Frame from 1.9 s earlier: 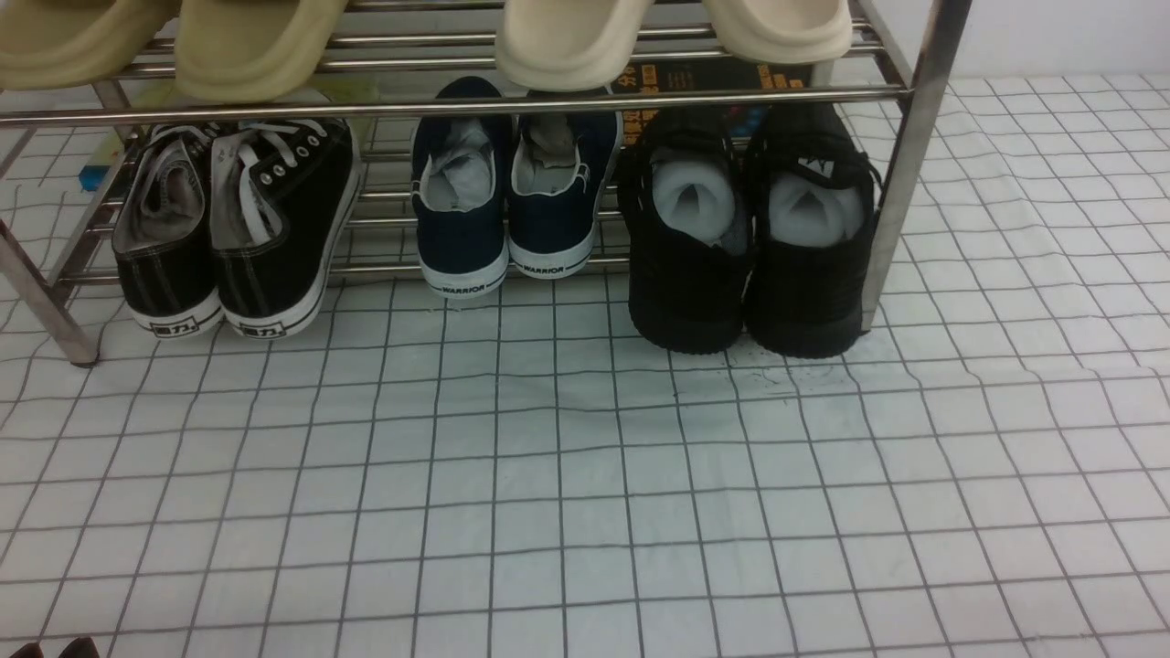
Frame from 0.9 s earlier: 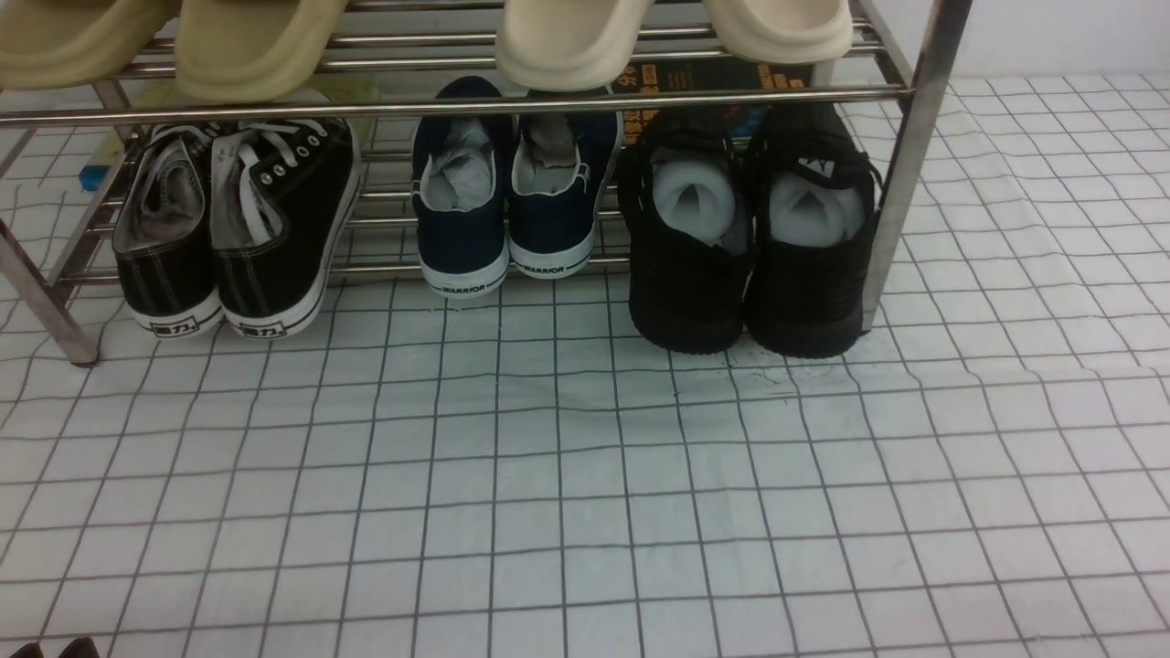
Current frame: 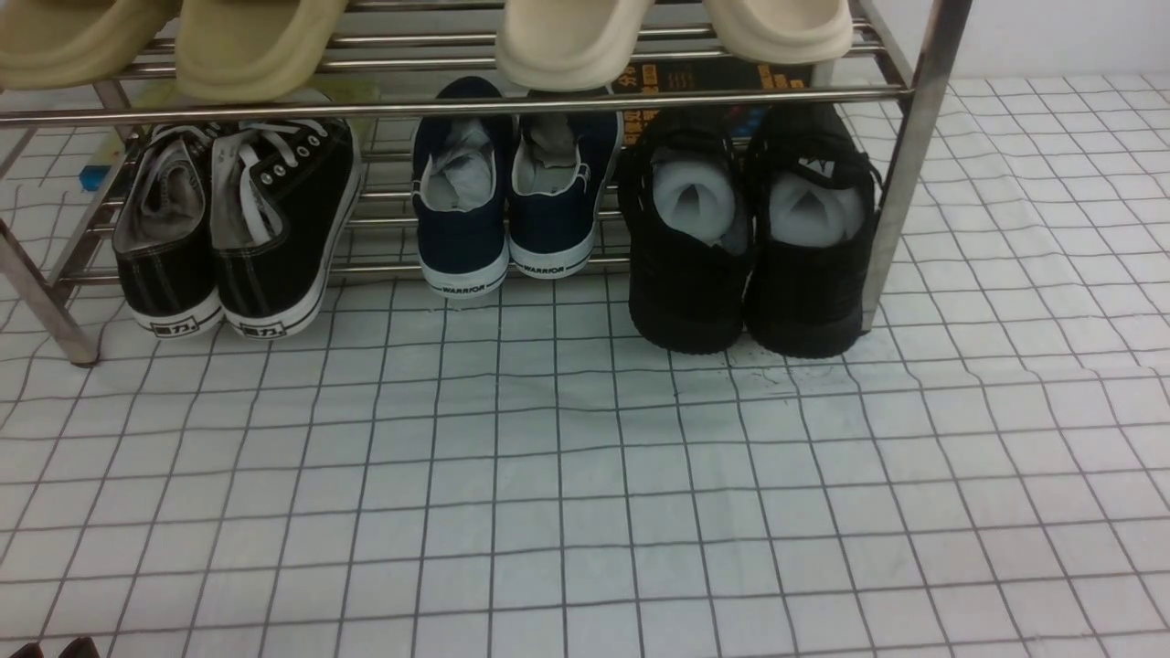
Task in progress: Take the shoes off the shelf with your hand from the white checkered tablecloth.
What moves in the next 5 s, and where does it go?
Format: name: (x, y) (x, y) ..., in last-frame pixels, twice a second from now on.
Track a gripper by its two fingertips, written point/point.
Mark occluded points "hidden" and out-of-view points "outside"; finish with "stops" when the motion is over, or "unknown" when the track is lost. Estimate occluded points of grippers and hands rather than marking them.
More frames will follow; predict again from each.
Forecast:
black knit sneaker: (686, 227) (686, 227) (686, 227) (686, 227) (686, 221) (689, 223) (700, 283) (712, 415) (707, 472) (692, 480) (680, 486)
robot's right gripper: outside (1030, 532)/(1036, 532) (743, 299)/(780, 288) (634, 233)/(685, 210) (635, 252)/(643, 248) (670, 196)/(672, 196) (662, 280)/(665, 278) (669, 378)/(672, 375) (648, 429)/(652, 426) (605, 494)/(643, 471) (723, 313)/(724, 312)

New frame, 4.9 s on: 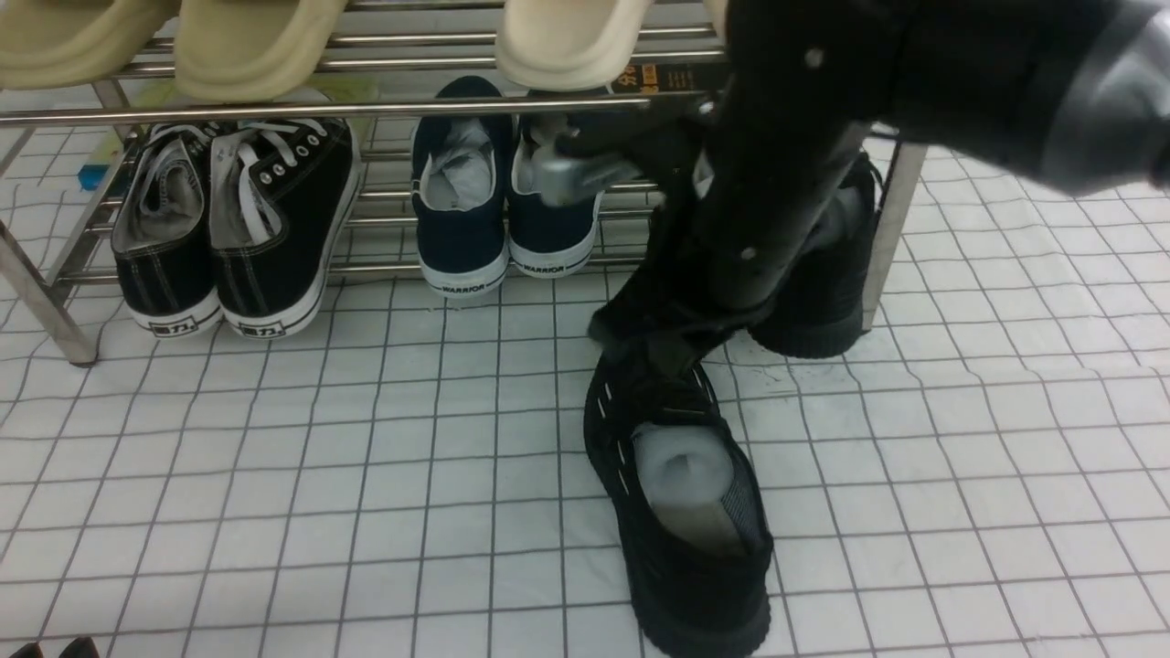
black knit sneaker: (808, 230) (806, 234) (805, 238) (821, 287) (850, 367) (863, 422) (855, 441) (848, 459) (843, 470) stops
robot's right gripper: (658, 373)/(675, 362) (771, 245)/(804, 232) (713, 272)/(769, 246) (788, 295)/(790, 294) (871, 397)/(874, 395) (830, 462)/(836, 459) (791, 498)/(824, 483) (1139, 496)/(1139, 496) (1157, 529)/(1157, 529) (1157, 530)/(1158, 528) outside

